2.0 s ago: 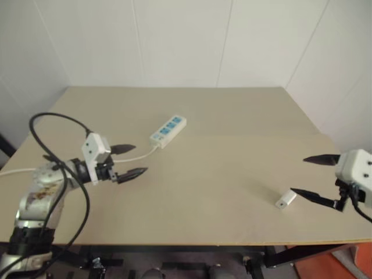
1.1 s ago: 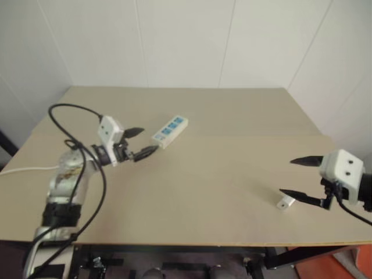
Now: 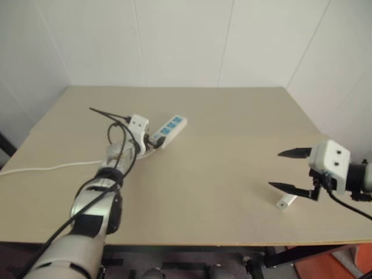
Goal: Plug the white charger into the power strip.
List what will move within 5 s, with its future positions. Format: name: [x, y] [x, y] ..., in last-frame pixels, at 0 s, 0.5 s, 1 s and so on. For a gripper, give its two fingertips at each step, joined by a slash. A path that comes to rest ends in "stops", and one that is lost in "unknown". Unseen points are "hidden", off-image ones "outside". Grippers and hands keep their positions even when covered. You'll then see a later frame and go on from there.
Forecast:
white power strip with blue sockets: [169, 131] [169, 131] [171, 133] [177, 135] [189, 157] [189, 169] [187, 171] [187, 171] [187, 171] [188, 172] [202, 190]
left gripper: [148, 130]/[166, 137] [151, 140]/[167, 146] [157, 146]/[163, 149] [162, 151]/[166, 153] [166, 170]/[168, 173] [164, 174]/[168, 182] [167, 164]/[173, 180] [171, 162]/[179, 179] [170, 165]/[178, 181] [170, 167]/[178, 183] [182, 180]/[187, 200]
right gripper: [277, 155]/[268, 183] [277, 157]/[267, 185] [276, 158]/[266, 187] [277, 156]/[266, 185] [275, 160]/[265, 188] [274, 163]/[264, 192] [274, 164]/[263, 193] [275, 163]/[264, 192] [275, 161]/[264, 190] [276, 159]/[264, 188] [289, 173]/[288, 206]

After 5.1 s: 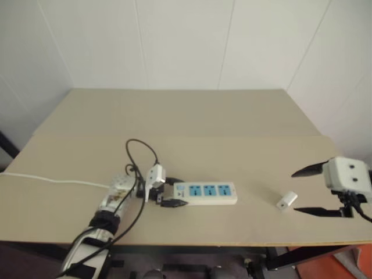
white power strip with blue sockets: [205, 194] [208, 196] [202, 198] [198, 200] [197, 202] [197, 202] [197, 202] [197, 201] [202, 195] [201, 196] [201, 199]
white charger: [286, 199] [286, 199] [283, 198] [281, 197] [281, 197] [281, 197] [278, 198] [253, 193] [208, 169] [192, 177] [187, 184]
left gripper: [185, 182]/[188, 203] [187, 184]/[191, 206] [181, 186]/[185, 209] [178, 188]/[182, 211] [177, 191]/[180, 214] [177, 191]/[180, 214] [176, 191]/[179, 214] [176, 190]/[180, 213] [182, 184]/[187, 206] [180, 185]/[185, 208] [180, 188]/[184, 210]
right gripper: [291, 176]/[293, 209] [282, 182]/[298, 210] [273, 185]/[294, 208] [267, 188]/[289, 210] [265, 192]/[286, 211] [267, 195]/[286, 212] [269, 200]/[276, 209] [243, 191]/[247, 202] [201, 160]/[198, 169] [187, 170]/[184, 180] [182, 177]/[178, 187]

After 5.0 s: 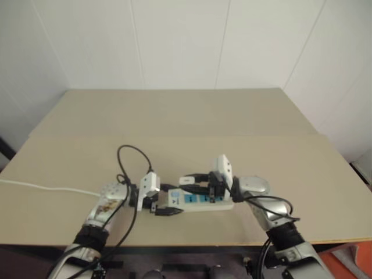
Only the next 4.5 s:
white charger: [187, 184] [185, 185] [188, 188] stops
left gripper: [180, 188]/[184, 210] [178, 188]/[183, 210] [181, 189]/[185, 212] [181, 189]/[186, 212] [180, 189]/[185, 212] [180, 189]/[184, 212] [180, 189]/[183, 212] [177, 182]/[178, 208] [156, 176]/[159, 199] [134, 170]/[140, 191]
right gripper: [182, 177]/[178, 187] [180, 178]/[177, 188] [183, 181]/[181, 192] [186, 183]/[183, 193] [187, 183]/[184, 194] [187, 182]/[184, 196] [195, 178]/[194, 201] [214, 175]/[212, 196] [244, 177]/[241, 200] [275, 179]/[270, 203]

